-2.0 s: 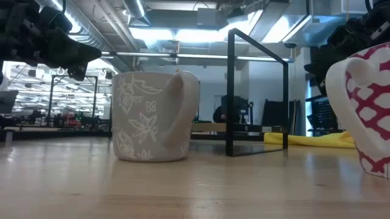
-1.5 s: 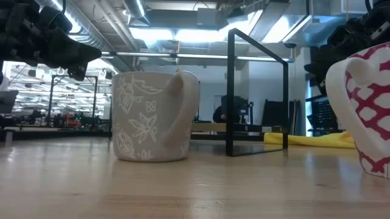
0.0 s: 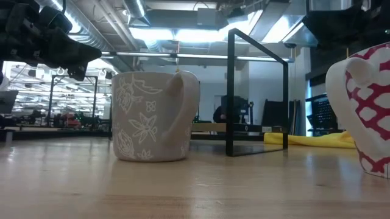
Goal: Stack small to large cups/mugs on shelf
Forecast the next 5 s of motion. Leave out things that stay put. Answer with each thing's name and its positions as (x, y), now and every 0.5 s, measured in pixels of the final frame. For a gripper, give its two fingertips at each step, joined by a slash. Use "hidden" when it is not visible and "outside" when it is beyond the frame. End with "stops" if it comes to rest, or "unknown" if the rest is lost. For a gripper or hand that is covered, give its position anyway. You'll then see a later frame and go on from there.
robot's left gripper: (100, 54)/(100, 54) (100, 54)/(100, 54) (100, 54)/(100, 54) (101, 54)/(100, 54) (103, 14)/(102, 13) outside outside outside outside outside outside
robot's right gripper: (307, 21)/(301, 25) (310, 11)/(304, 17) (315, 1)/(309, 7) (315, 1)/(309, 7) (315, 1)/(309, 7) (315, 1)/(309, 7) (314, 2)/(308, 8) (314, 2)/(308, 7) (314, 2)/(308, 8) (312, 8)/(306, 13) (311, 9)/(305, 14)

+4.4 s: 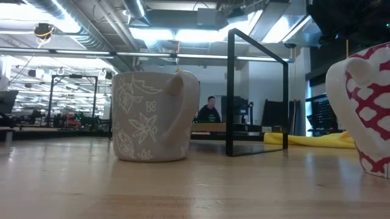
amber glass tumbler: hidden hidden hidden hidden hidden hidden (102, 44) (147, 64) (158, 89) (157, 92) (161, 92)
robot's left gripper: outside outside outside outside outside outside (99, 41)/(99, 41) (141, 56)/(141, 56) (152, 79)/(152, 79) (149, 81)/(151, 81) (156, 81)/(158, 80)

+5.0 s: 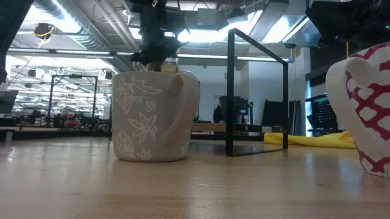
robot's left gripper: (156, 81)/(158, 80) (153, 55)/(154, 54) outside outside outside outside outside outside outside outside outside
robot's right gripper: (311, 9)/(305, 14) (311, 9)/(305, 14) (313, 4)/(308, 9) outside outside outside outside outside outside outside outside

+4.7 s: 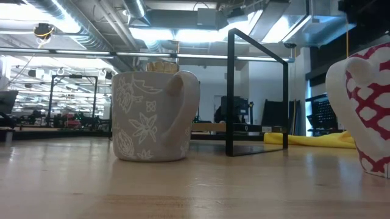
red and white patterned mug: (379, 110) (372, 109) (361, 90) (318, 11) (238, 8) (217, 44) (196, 80) (190, 95) (185, 99) stops
robot's right gripper: outside outside outside outside (250, 11)/(250, 12) (213, 62)/(214, 62) (201, 81)/(201, 82) (199, 92)/(200, 93) (193, 90)/(196, 92) (189, 89)/(192, 91) (194, 83)/(197, 86)

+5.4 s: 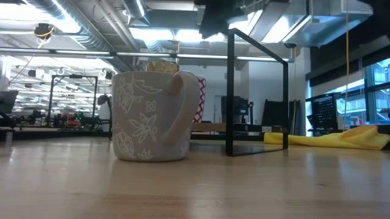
grey floral mug: (155, 116) (155, 116) (155, 116) (155, 116) (155, 116) (155, 116) (155, 116) (154, 116) (132, 115) stops
robot's left gripper: outside outside (69, 33)/(66, 31) (75, 49)/(64, 46) (118, 58)/(100, 58) (129, 61)/(111, 62) (129, 74)/(110, 75) (126, 78)/(109, 78) (99, 61)/(82, 59) (85, 67)/(76, 64) (80, 74)/(79, 70)
robot's right gripper: (200, 37)/(202, 42) (226, 1)/(226, 10) outside outside outside outside outside outside outside outside (182, 46)/(182, 46)

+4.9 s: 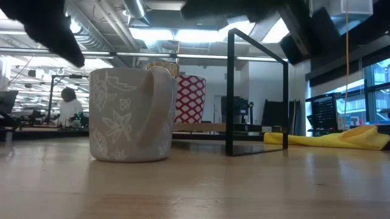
grey floral mug: (132, 115) (132, 115) (134, 115) (141, 114) (144, 114) (146, 113) (146, 113) (128, 113) (119, 113) (106, 111) (93, 111)
robot's left gripper: (83, 66)/(82, 63) (86, 85)/(87, 80) (103, 97)/(107, 93) (129, 97)/(133, 92) (132, 100)/(134, 97) (126, 102)/(128, 99) (124, 103)/(125, 101) (131, 98)/(133, 94) (137, 93)/(139, 89) (139, 93)/(139, 89) (142, 79)/(142, 74)
robot's right gripper: (181, 27)/(181, 27) (183, 98)/(183, 98) (169, 90)/(169, 90) (123, 61)/(123, 61) outside (190, 45)/(190, 45) (164, 112)/(164, 112) (114, 89)/(114, 89) (88, 85)/(88, 86) (67, 71)/(69, 73) (71, 49)/(78, 57)

